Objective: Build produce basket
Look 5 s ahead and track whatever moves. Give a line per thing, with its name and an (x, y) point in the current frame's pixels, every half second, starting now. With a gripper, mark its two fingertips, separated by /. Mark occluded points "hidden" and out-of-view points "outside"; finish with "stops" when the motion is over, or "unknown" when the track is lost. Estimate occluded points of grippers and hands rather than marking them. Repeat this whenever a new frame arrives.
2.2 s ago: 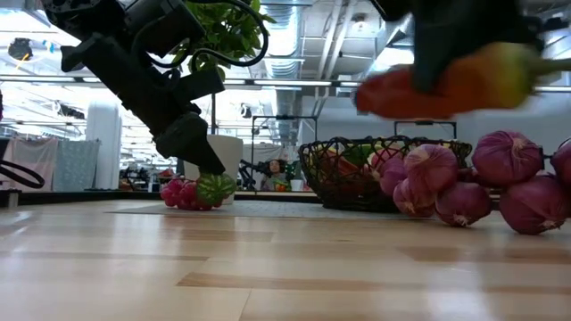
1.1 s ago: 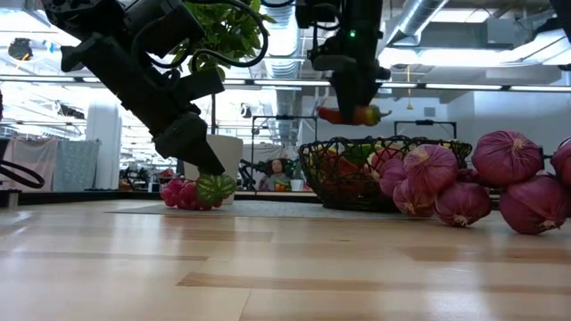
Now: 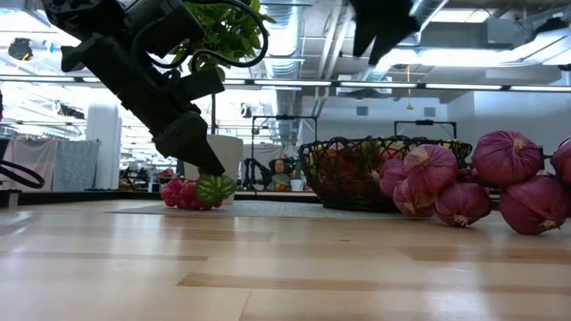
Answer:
bunch of red grapes: (196, 192) (196, 192) (196, 192) (196, 192) (196, 192) (196, 192) (192, 192) (202, 189) (253, 144) (267, 62) (273, 54)
robot's left gripper: (224, 171)/(224, 171) (224, 172)/(224, 172) (236, 165)/(236, 165) (263, 134)/(263, 134) (288, 87)/(288, 87) (239, 159)/(235, 165) (210, 187)/(204, 199) (216, 182)/(216, 182) (254, 111)/(254, 111) (263, 28)/(263, 28) (266, 20)/(266, 20)
robot's right gripper: (353, 63)/(370, 71) (369, 10)/(386, 19) outside/(397, 10) outside/(413, 5) outside outside outside outside outside (350, 1)/(369, 22) outside/(312, 29)

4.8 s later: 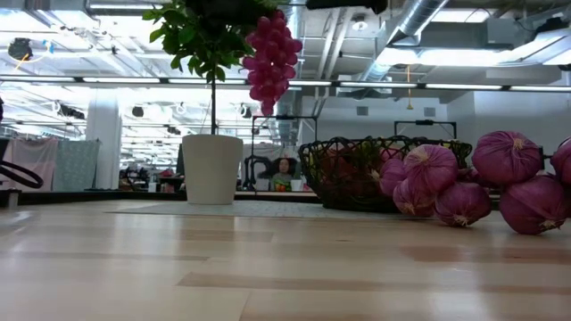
bunch of red grapes: (271, 57) (275, 50) (278, 26) (291, 30) (299, 35) (364, 68) (390, 96) (390, 134) (390, 149) stops
robot's left gripper: (266, 20)/(266, 20) (269, 13)/(269, 13) outside outside outside outside (245, 13)/outside (244, 15)/outside (239, 24)/outside (236, 27)/(232, 1) (236, 25)/outside
robot's right gripper: outside/(308, 8) (286, 4)/(304, 37) (267, 4)/(284, 36) (263, 31)/(273, 43) (269, 41)/(275, 48) (326, 75)/(332, 76) (381, 113)/(387, 109) (383, 126)/(390, 120) (400, 100)/(410, 108) (435, 76)/(448, 95) (485, 142)/(500, 145)

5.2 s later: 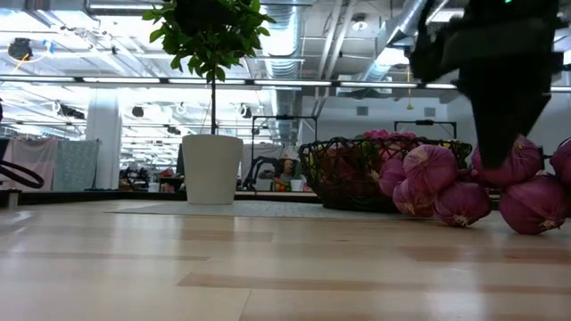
string of red onions: (485, 183) (486, 184) (473, 144) (443, 41) (397, 8) (381, 54) (355, 86) (363, 110) (379, 121) stops
robot's left gripper: (239, 21)/outside (239, 21)/outside (238, 23)/outside (238, 23)/outside (236, 28)/(231, 3) (234, 32)/(229, 10) (228, 40)/(224, 19) (227, 42)/(223, 21) (227, 44)/(225, 25) (228, 42)/(225, 24) (234, 34)/(231, 13)
robot's right gripper: (489, 171)/(502, 166) (511, 222)/(519, 211) (511, 160)/(516, 160) (447, 38)/(454, 44) (387, 20)/(397, 22) (381, 64)/(387, 59) (363, 93)/(366, 89) (369, 124)/(372, 120) (388, 125)/(391, 122) (389, 97)/(394, 99) (391, 36)/(399, 47)

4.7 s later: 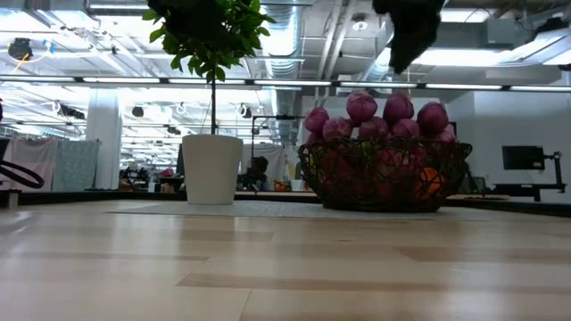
robot's left gripper: (229, 41)/(226, 22) (233, 36)/(230, 17) outside (173, 16)/outside (167, 51)/(145, 20) (161, 74)/(137, 44) (148, 26)/outside (157, 98)/(151, 76) (152, 75)/(131, 47) (157, 87)/(145, 62) (157, 88)/(146, 62)
robot's right gripper: (388, 71)/(394, 77) (401, 30)/(410, 40) (410, 31)/(419, 43) (449, 46)/(452, 68) (441, 76)/(443, 98) (435, 81)/(436, 102) (435, 84)/(436, 105) (435, 88)/(436, 105) (433, 94)/(434, 114) stops

